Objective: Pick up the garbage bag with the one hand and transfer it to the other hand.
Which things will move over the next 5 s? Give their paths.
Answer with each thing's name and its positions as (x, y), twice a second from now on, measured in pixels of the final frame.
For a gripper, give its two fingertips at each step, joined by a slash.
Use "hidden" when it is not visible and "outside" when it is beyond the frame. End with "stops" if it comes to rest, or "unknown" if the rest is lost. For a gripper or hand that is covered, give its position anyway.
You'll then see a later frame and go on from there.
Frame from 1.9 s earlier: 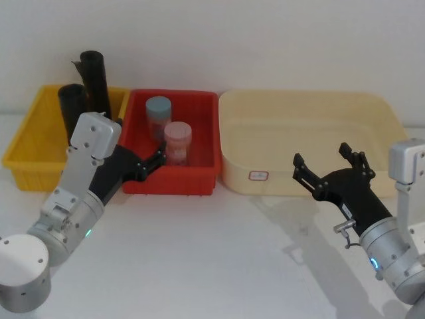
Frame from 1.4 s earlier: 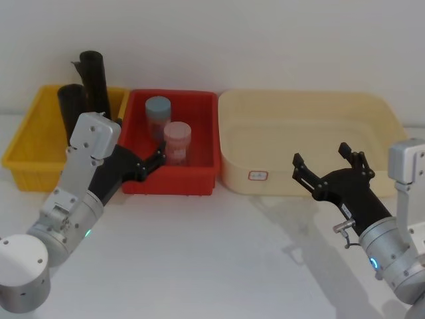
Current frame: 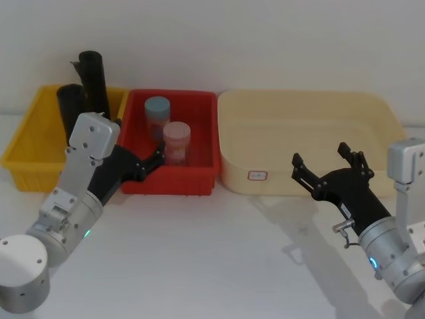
robot's left gripper: (139, 118)/(180, 142) (140, 117)/(182, 141) (112, 116)/(157, 139) (60, 131)/(108, 150) (35, 134)/(84, 150) (47, 131)/(94, 147) (61, 118)/(105, 135) (58, 109)/(102, 126) (59, 106)/(101, 123) (70, 116)/(110, 129) (77, 118)/(116, 128)

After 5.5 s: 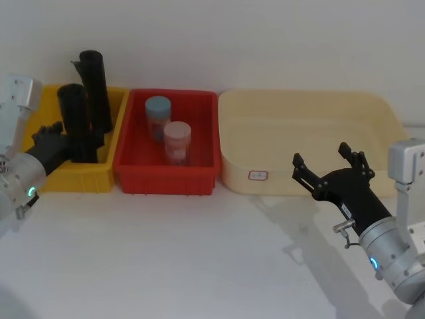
robot's left gripper: (78, 118)/(117, 127) (70, 114)/(110, 123) (79, 113)/(117, 121) (86, 115)/(123, 124) (93, 117)/(119, 123) (98, 119)/(115, 123) stops
robot's right gripper: (304, 163)/(348, 153) (304, 163)/(348, 153) (304, 163)/(348, 153) (304, 163)/(348, 153) (304, 163)/(348, 153) (296, 162)/(338, 150) (253, 150)/(291, 134) (219, 130)/(256, 113) (203, 126)/(238, 109) (185, 131)/(220, 114) (171, 140)/(205, 124)

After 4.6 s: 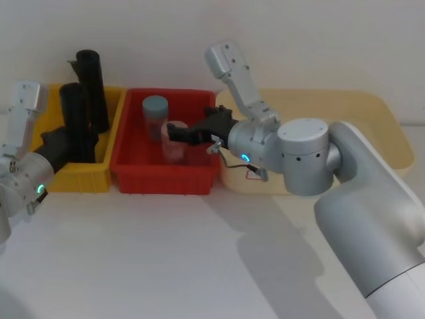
black garbage bag roll: (77, 124) (77, 124) (81, 123) (82, 123) (81, 123) (80, 123) (80, 123) (80, 123) (80, 123) (82, 121) (91, 97)
jar with pink lid: (174, 144) (174, 144) (178, 143) (179, 143) (181, 141) (196, 130) (235, 103) (277, 101) (310, 135) (324, 148) (324, 148)
red plastic bin: (166, 141) (166, 141) (169, 141) (169, 141) (169, 141) (171, 141) stops
beige plastic tub: (312, 141) (312, 141) (315, 141) (316, 142) (316, 142) (317, 142) stops
robot's left gripper: (99, 119)/(114, 122) (99, 119)/(114, 122) (99, 119)/(114, 122) (99, 119)/(114, 122) (99, 119)/(114, 123) (99, 119)/(114, 123) (99, 119)/(114, 123) (99, 119)/(114, 123) (99, 119)/(114, 123) (100, 118)/(114, 122) (112, 89)/(127, 94)
robot's right gripper: (182, 133)/(216, 116) (170, 141)/(204, 125) (168, 146)/(201, 131) (169, 145)/(197, 132) (172, 144)/(194, 134) (188, 131)/(211, 121) (226, 99)/(253, 91) (278, 77)/(309, 71) (331, 69)/(372, 66) (363, 69)/(416, 68) (374, 69)/outside

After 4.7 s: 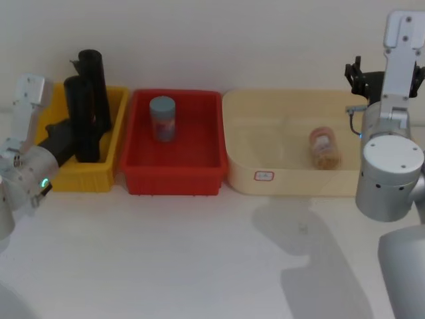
black garbage bag roll: (82, 119) (96, 82) (117, 48) (155, 26) (191, 19) (206, 17) (209, 17) (211, 17) stops
robot's left gripper: (102, 111)/(117, 115) (120, 73)/(134, 79) (147, 43)/(160, 49) (187, 22)/(198, 29) (228, 16)/(237, 22) (240, 14)/(249, 21) (243, 14)/(252, 21) stops
robot's right gripper: (369, 69)/(423, 69) (376, 70)/outside (372, 60)/outside (345, 51)/(401, 46) (317, 51)/(371, 41) (312, 33)/(367, 25) (288, 11)/(341, 2) (257, 2)/outside outside outside (203, 1)/outside

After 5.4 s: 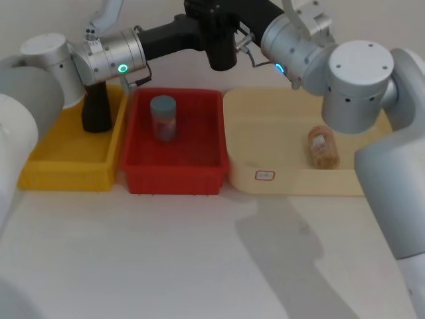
black garbage bag roll: (214, 17) (214, 17) (214, 17) (214, 18) (214, 18) (211, 18) (211, 18) (213, 15) (231, 7) (276, 4) (295, 109)
robot's left gripper: (245, 14)/(253, 21) (245, 14)/(253, 21) (245, 14)/(253, 21) (245, 14)/(253, 21) (245, 14)/(253, 21) (245, 14)/(253, 21) (245, 14)/(253, 21) (242, 11)/(258, 24) stops
robot's right gripper: (197, 1)/outside (192, 2)/outside (189, 1)/outside outside outside outside outside outside outside outside outside

